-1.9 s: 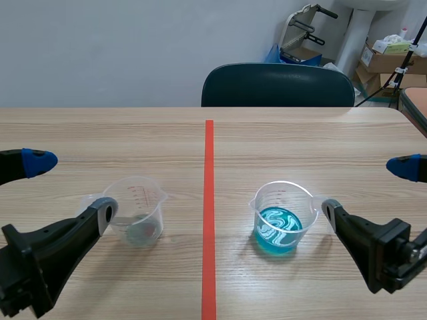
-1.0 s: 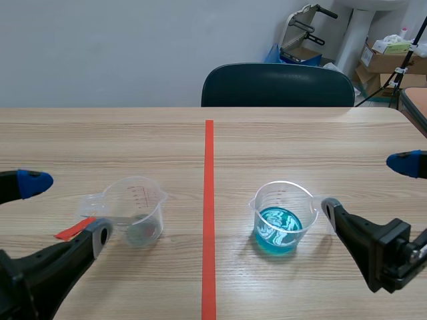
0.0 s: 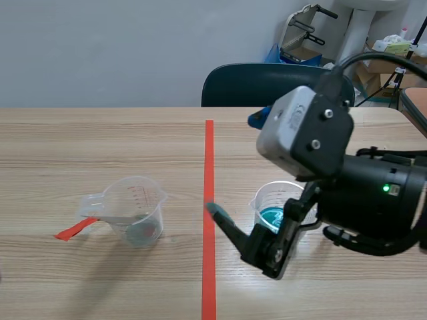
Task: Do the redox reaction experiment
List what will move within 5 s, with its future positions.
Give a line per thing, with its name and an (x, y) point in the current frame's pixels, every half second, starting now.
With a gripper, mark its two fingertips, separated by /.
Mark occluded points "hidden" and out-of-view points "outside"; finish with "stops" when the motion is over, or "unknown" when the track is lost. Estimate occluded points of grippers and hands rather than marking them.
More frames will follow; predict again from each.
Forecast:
metal strip with red tab: (115, 226) (115, 226) (115, 226) (115, 226) (116, 215) (110, 184) (95, 129) (96, 105) stops
robot's right gripper: (210, 202)/(250, 125) (147, 269)/(160, 180) (83, 251)/(100, 169) (77, 225)/(91, 162) (86, 188)/(86, 186) (79, 131)/(80, 129) (51, 43)/(53, 41) (54, 6)/(56, 5) stops

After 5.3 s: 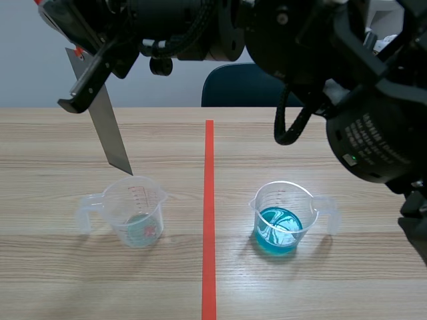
metal strip with red tab: (96, 104) (96, 104) (96, 104) (113, 98) (135, 91) (178, 95) (252, 109) (297, 114) (302, 118) (299, 120) (299, 120)
robot's right gripper: (56, 8)/(57, 7) (56, 8)/(57, 7) (56, 8)/(57, 7) (56, 8)/(57, 7) outside (172, 2)/(173, 0) (269, 27)/(270, 25) (304, 37)/(305, 35) (309, 42)/(309, 40) stops

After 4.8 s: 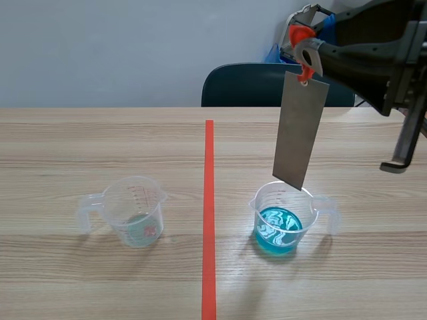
robot's left gripper: outside outside outside outside outside outside outside (129, 179)/(129, 179) (223, 172)/(223, 172) (260, 170)/(260, 170) (261, 171)/(261, 171)

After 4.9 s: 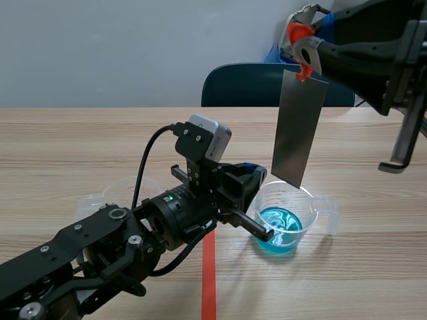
robot's left gripper: (261, 171)/(261, 171) (233, 189)/(233, 189) (177, 238)/(194, 253) (143, 214)/(201, 260) stops

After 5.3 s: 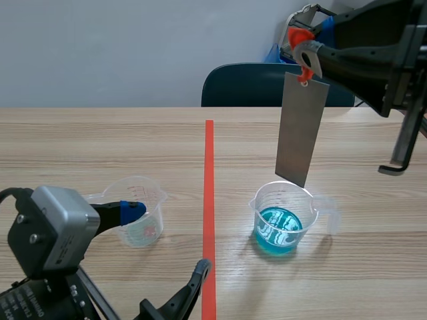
metal strip with red tab: (300, 119) (303, 133) (303, 151) (297, 174) (293, 192) stops
robot's right gripper: (308, 44)/(308, 42) (312, 50)/(312, 48) (311, 96)/(311, 94) (304, 140)/(304, 139) (294, 154)/(294, 153) stops

